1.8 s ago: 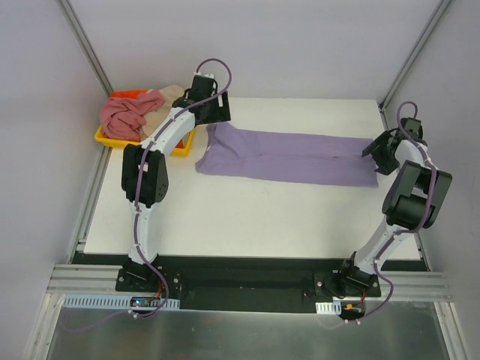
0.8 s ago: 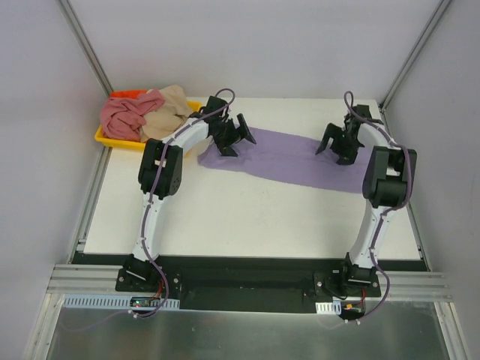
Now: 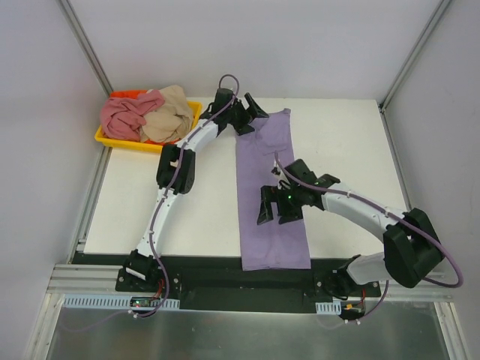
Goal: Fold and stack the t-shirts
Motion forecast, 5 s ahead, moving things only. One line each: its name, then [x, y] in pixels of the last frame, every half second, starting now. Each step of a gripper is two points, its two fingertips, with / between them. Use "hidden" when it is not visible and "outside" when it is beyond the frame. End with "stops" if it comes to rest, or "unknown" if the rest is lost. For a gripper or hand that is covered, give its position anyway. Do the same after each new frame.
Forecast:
purple t-shirt: [270, 193] [270, 193] [270, 193] [260, 173] [260, 173] [260, 173] [260, 174] [260, 179] [261, 177] [263, 162] [263, 157]
robot's left gripper: [255, 128]/[268, 114] [256, 136]/[275, 129] [256, 172]/[279, 169] [253, 148]/[273, 142] [243, 159]/[266, 157] [204, 227]/[223, 223] [219, 232]/[221, 232] [218, 234]/[219, 234] [220, 231]/[220, 231] [237, 171]/[238, 170] [241, 142]/[242, 142]
robot's right gripper: [258, 223]/[279, 223] [266, 222]/[288, 221] [266, 231]/[287, 230] [251, 211]/[271, 211] [255, 217]/[274, 207] [261, 249]/[279, 236] [267, 250]/[281, 239] [276, 243]/[276, 243] [272, 254]/[272, 254] [280, 190]/[280, 190] [289, 161]/[289, 161]

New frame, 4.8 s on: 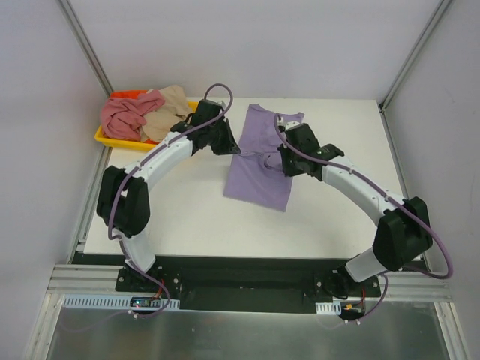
purple t-shirt: [263, 157] [264, 155] [264, 154] [264, 154] [264, 154] [264, 154] [264, 154] [258, 159] [251, 166] [249, 166] [243, 178]
robot's left gripper: [239, 151]/[240, 151] [241, 139]/[242, 139] [228, 145]/[248, 138] [203, 178]/[226, 171] [196, 195]/[218, 186] [207, 198]/[224, 190] [219, 189]/[230, 183] [222, 195]/[223, 194] [213, 204]/[213, 203] [209, 203]/[210, 202] [199, 197]/[200, 197]
robot's right gripper: [286, 170]/[286, 170] [289, 156]/[289, 156] [275, 152]/[295, 149] [282, 172]/[304, 172] [282, 182]/[300, 184] [281, 183]/[300, 185] [280, 189]/[298, 191] [266, 211]/[285, 197] [261, 230]/[271, 212] [266, 219]/[270, 211] [256, 223]/[256, 223]

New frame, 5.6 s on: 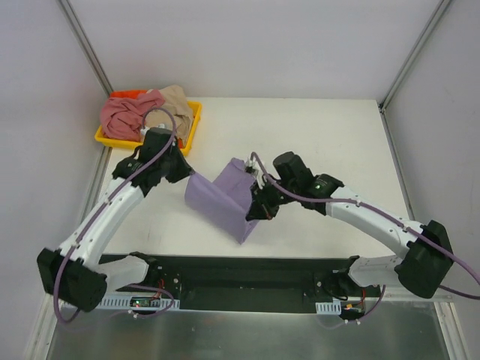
purple t-shirt: [227, 200] [238, 190] [243, 191] [243, 191] [243, 191] [242, 191] [261, 185] [300, 159] [326, 132] [333, 126] [334, 125]
robot's left gripper: [192, 171]/[193, 170] [219, 142]/[220, 141] [230, 152]/[232, 151] [208, 156]/[232, 149] [179, 206]/[203, 195] [183, 205]/[206, 195] [183, 205]/[206, 194] [175, 201]/[199, 191] [171, 191]/[195, 179] [165, 182]/[190, 170] [166, 181]/[191, 170]
robot's right gripper: [247, 218]/[247, 218] [276, 185]/[276, 185] [283, 183]/[285, 182] [276, 181]/[298, 181] [260, 202]/[284, 206] [253, 199]/[270, 205] [276, 192]/[276, 192] [325, 155]/[325, 155] [353, 134]/[353, 134] [353, 123]/[356, 123] [344, 111]/[368, 113]

